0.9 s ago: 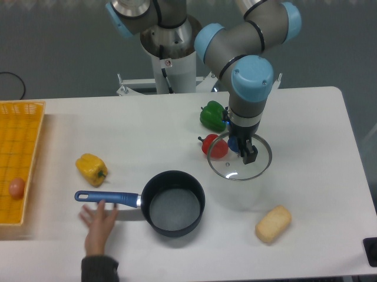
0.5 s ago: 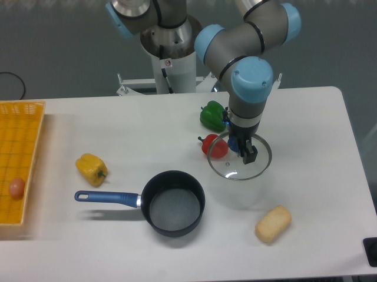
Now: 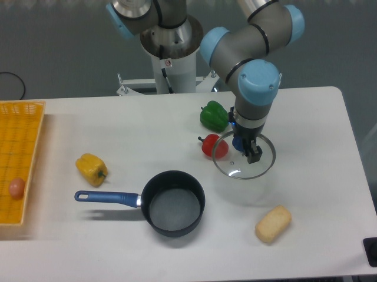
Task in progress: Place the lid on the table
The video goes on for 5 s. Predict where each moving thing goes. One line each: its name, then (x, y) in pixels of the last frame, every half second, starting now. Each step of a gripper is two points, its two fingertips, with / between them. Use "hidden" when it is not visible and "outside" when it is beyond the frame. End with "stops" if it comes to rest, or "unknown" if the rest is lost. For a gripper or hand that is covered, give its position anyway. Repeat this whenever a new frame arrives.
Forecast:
glass lid with blue knob: (244, 155) (257, 151) (266, 147) (268, 145) (267, 147) (264, 148) (263, 149) stops
gripper: (245, 155)/(237, 136) (261, 153)/(253, 134) (268, 148)/(260, 130) (271, 146)/(264, 128) (270, 149)/(263, 131) (266, 151)/(259, 133) (266, 151)/(259, 133) (265, 152)/(258, 134) stops

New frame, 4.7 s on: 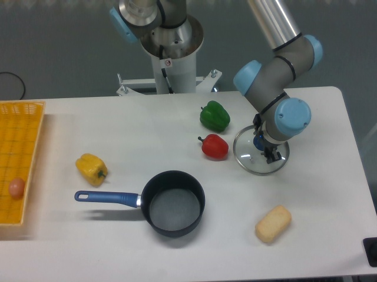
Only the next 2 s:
gripper: (264, 153)/(257, 134) (266, 156)/(257, 131) (272, 155)/(262, 128) (298, 168)/(284, 141) (306, 180)/(291, 152)

